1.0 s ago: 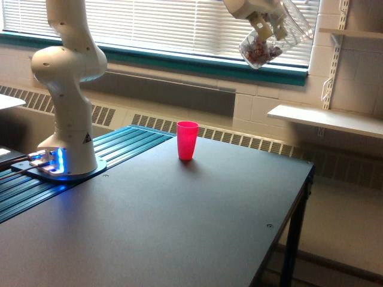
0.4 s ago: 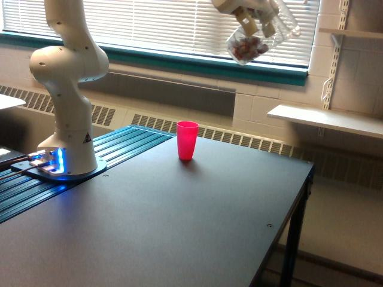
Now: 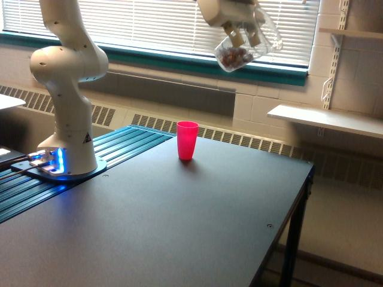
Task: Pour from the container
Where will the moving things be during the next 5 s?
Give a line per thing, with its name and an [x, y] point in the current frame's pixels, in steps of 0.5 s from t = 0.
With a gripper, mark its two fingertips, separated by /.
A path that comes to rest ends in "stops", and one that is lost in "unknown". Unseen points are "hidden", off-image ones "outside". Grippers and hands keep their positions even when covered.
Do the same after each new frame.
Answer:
clear plastic cup: [249, 41] [240, 54] [226, 60] [208, 64] [197, 69] [189, 75] [180, 81] [177, 88] [173, 95] [172, 100] [170, 104]
wrapped candies: [234, 58] [227, 65] [214, 68] [198, 69] [188, 73] [180, 78] [172, 84] [168, 90] [165, 97] [164, 102] [165, 106]
gripper: [249, 47]/[251, 47] [241, 63]/[242, 63] [227, 64]/[228, 63] [209, 66]/[210, 66] [199, 71]/[199, 70] [189, 74]/[189, 74] [182, 81]/[182, 81] [178, 90]/[178, 89] [175, 96]/[175, 95] [174, 101]/[174, 101] [170, 104]/[171, 104]

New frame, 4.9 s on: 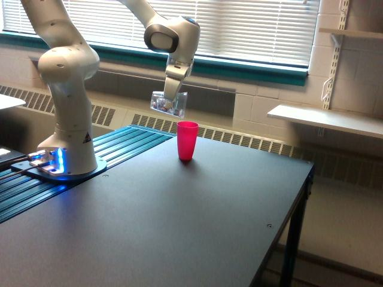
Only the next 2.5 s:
wrapped candies: [164, 105] [168, 108] [179, 117] hidden hidden hidden

